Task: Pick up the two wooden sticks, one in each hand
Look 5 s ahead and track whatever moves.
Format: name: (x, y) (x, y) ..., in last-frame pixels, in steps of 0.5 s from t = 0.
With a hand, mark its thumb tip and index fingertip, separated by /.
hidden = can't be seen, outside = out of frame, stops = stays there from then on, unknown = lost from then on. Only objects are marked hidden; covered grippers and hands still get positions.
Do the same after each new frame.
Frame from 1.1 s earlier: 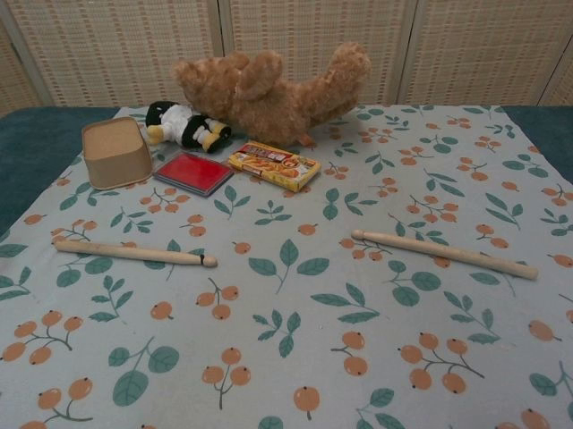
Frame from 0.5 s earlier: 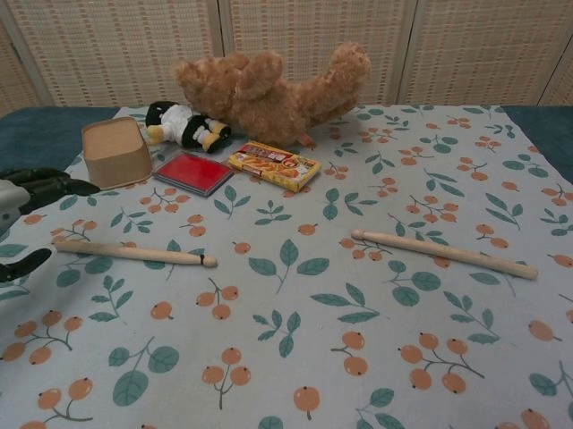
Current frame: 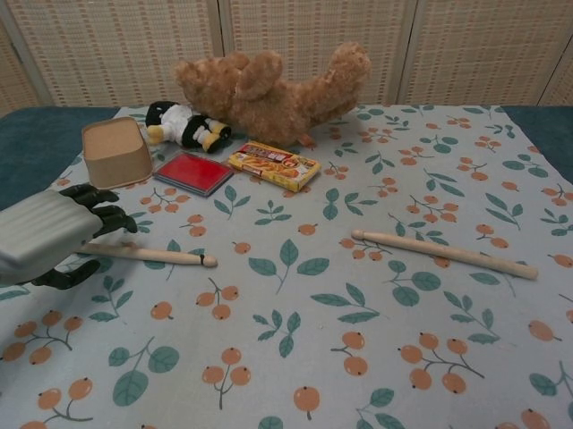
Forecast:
wooden stick with black band: (135, 254) (135, 254) (131, 257) (124, 227) (94, 207) (69, 198) (70, 202) (69, 204) (69, 208) (73, 198) (109, 177)
plain wooden stick: (445, 253) (445, 253) (445, 253) (445, 253) (445, 253) (445, 253) (441, 256) (440, 266) (442, 269) (434, 253) (380, 212)
left robot hand: (98, 264)/(134, 231) (103, 265)/(132, 241) (101, 264)/(116, 249) (92, 236)/(105, 224) (61, 221)/(73, 207) (37, 215)/(47, 199) (39, 218)/(49, 203) (37, 219)/(47, 204) (36, 223)/(47, 209) (43, 214)/(54, 199) (78, 198)/(88, 181)
right robot hand: outside outside outside outside (542, 251)/(519, 197) (490, 280)/(464, 248) (492, 277)/(478, 258) (493, 281)/(482, 265) (495, 283)/(486, 267) (484, 271)/(476, 254) (431, 238)/(422, 220)

